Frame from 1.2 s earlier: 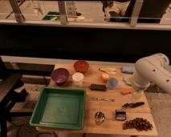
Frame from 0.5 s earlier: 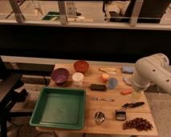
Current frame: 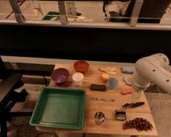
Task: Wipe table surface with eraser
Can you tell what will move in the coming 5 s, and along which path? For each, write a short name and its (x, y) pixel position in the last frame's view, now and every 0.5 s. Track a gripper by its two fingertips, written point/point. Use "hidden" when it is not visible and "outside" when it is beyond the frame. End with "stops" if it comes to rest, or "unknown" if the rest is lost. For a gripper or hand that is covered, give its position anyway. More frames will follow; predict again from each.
robot's right gripper: (132, 99)/(126, 80) (132, 99)/(126, 80) (131, 99)/(126, 80) (128, 100)/(124, 81) (124, 101)/(121, 82) (121, 102)/(119, 83) (119, 103)/(117, 84) (118, 104)/(117, 85) (116, 104)/(116, 85) (114, 104)/(115, 87) (113, 105)/(114, 88)

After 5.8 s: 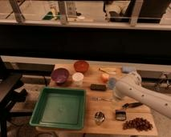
black rectangular eraser: (98, 87) (98, 87) (98, 87) (98, 87) (98, 87) (98, 87) (98, 87) (98, 88) (99, 90) stops
robot's right gripper: (111, 105)/(113, 88) (108, 102)/(110, 84) (105, 99)/(105, 82) (103, 97)/(102, 81) (102, 95)/(101, 79) (100, 94)/(99, 79) (99, 95)/(98, 80) (100, 93)/(99, 84) (101, 90)/(101, 89) (102, 90)/(102, 89) (102, 92)/(102, 87)

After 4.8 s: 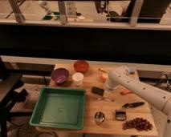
black rectangular eraser: (100, 91) (99, 90) (96, 89) (94, 88) (93, 85) (98, 85) (100, 88) (96, 88) (96, 89) (97, 88) (98, 87)
robot's right gripper: (102, 91)/(102, 89) (102, 91)/(102, 87) (99, 87)/(99, 87) (97, 87)/(97, 86) (95, 84)/(95, 83) (100, 83)/(100, 82) (102, 87)/(102, 86) (99, 87)/(99, 86) (97, 88)/(97, 87) (99, 88)/(99, 87) (101, 86)/(101, 85)

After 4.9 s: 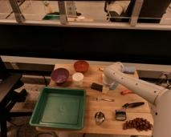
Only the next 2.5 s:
black rectangular eraser: (99, 87) (96, 86) (95, 86) (98, 88) (98, 87) (96, 86)
robot's right gripper: (101, 87)/(101, 86) (99, 84)/(99, 83) (97, 84)/(97, 84) (100, 87)/(100, 86) (103, 86)/(103, 85) (99, 84)/(99, 83)

